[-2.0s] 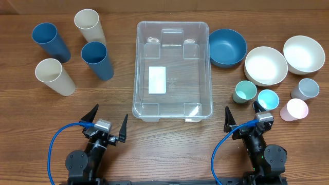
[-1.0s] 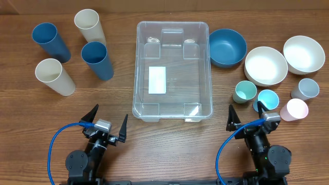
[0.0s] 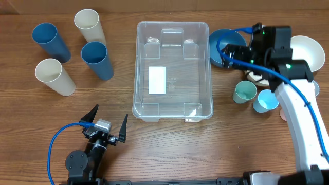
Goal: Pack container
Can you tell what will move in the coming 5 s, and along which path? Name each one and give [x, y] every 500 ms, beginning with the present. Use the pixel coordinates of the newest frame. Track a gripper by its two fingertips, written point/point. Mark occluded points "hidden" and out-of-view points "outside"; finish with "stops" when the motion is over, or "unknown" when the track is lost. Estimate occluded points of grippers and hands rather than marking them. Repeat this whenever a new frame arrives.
blue bowl: [228, 48] [228, 48] [228, 48] [224, 46] [221, 35] [219, 21] [187, 25] [162, 44] [160, 50] [160, 56] [160, 56]
robot's right gripper: [221, 54]/[246, 57] [222, 50]/[238, 67] [225, 50]/[236, 70] [223, 59]/[228, 68] [229, 58]/[229, 58] [245, 27]/[245, 27] [201, 35]/[201, 35] [185, 43]/[185, 43] [181, 52]/[182, 52] [194, 26]/[214, 31] [279, 55]/[295, 71]

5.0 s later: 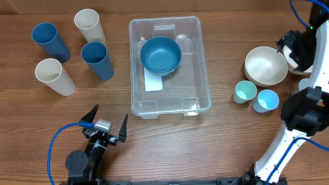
white bowl: [266, 66] [266, 66] [266, 66] [254, 42] [243, 17] [211, 32] [179, 46] [160, 54] stops
white bowl: [304, 55] [304, 55] [304, 55] [305, 55] [306, 54] [306, 54] [306, 54] [306, 54] [306, 54] [299, 47] [281, 27]
robot's right gripper: [279, 55]/[295, 71] [280, 64]/[293, 80] [273, 74]/[280, 83] [265, 72]/[265, 72] [264, 31]/[264, 31] [189, 33]/[189, 33] [173, 49]/[188, 51] [218, 16]/[238, 23] [311, 43]/[322, 61] [313, 58]/[321, 75] [312, 71]/[312, 71]

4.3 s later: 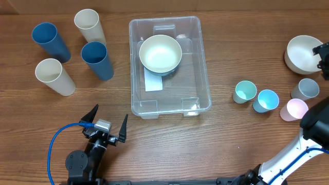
white bowl: [306, 54] [288, 35] [270, 16] [244, 6] [189, 33] [162, 46] [159, 50] stops
robot's right gripper: [316, 56]/[324, 73] [311, 68]/[313, 73] [310, 67]/[310, 68] [248, 14]/[249, 14] [193, 43]/[193, 43] [180, 46]/[180, 46] [174, 51]/[191, 52] [260, 39]/[278, 52] [292, 80]/[309, 98] [241, 85]/[257, 94] [229, 86]/[239, 91]

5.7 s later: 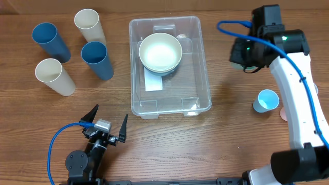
small green cup: [243, 59] hidden hidden [187, 69] stops
small light blue cup: [266, 101] hidden [266, 101] hidden [266, 101] [266, 101] [268, 95] [272, 80] [220, 66] [194, 64] [190, 66]
robot's right gripper: [240, 60]/[240, 60] [185, 66]/[185, 66] [180, 71]/[180, 71] [176, 69]/[189, 65] [254, 58]/[265, 65] [257, 84]/[267, 90] [254, 97]/[255, 97] [262, 73]/[263, 73] [201, 55]/[201, 55] [184, 63]/[184, 63] [178, 62]/[188, 61]

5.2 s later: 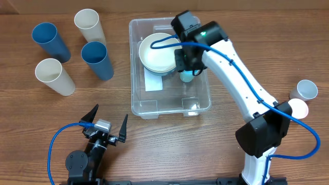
small grey cup: [304, 90] [304, 90] [304, 90] [305, 92] [303, 78] [273, 48] [221, 53] [201, 60] [190, 65] stops
robot's right gripper: [183, 66]/[196, 64] [299, 44]/[313, 55] [310, 67]/[320, 80] [297, 82]/[304, 93] [298, 86]/[298, 86] [265, 37]/[265, 37] [201, 55]/[201, 55] [187, 62]/[187, 62] [181, 71]/[196, 68] [222, 51]/[242, 54] [292, 95]/[306, 111]

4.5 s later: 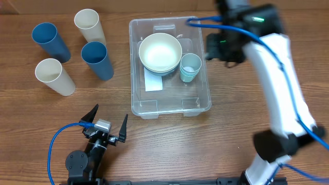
small pink cup: hidden [294, 110] [294, 110] [276, 87] [254, 60] [234, 56] [213, 59] [192, 63] stops
robot's left gripper: [100, 106]/[126, 114] [100, 106]/[126, 114] [100, 106]/[126, 114] [100, 106]/[126, 114] [100, 106]/[126, 114] [100, 106]/[126, 114] [100, 106]/[126, 114] [100, 106]/[126, 114] [99, 106]/[126, 114] [88, 92]/[119, 102] [92, 55]/[118, 55]
robot's right gripper: [213, 54]/[232, 56] [291, 94]/[306, 109] [291, 93]/[301, 107] [283, 107]/[284, 107] [258, 58]/[258, 58] [190, 57]/[190, 57] [177, 60]/[194, 61] [222, 33]/[246, 43] [316, 38]/outside stops

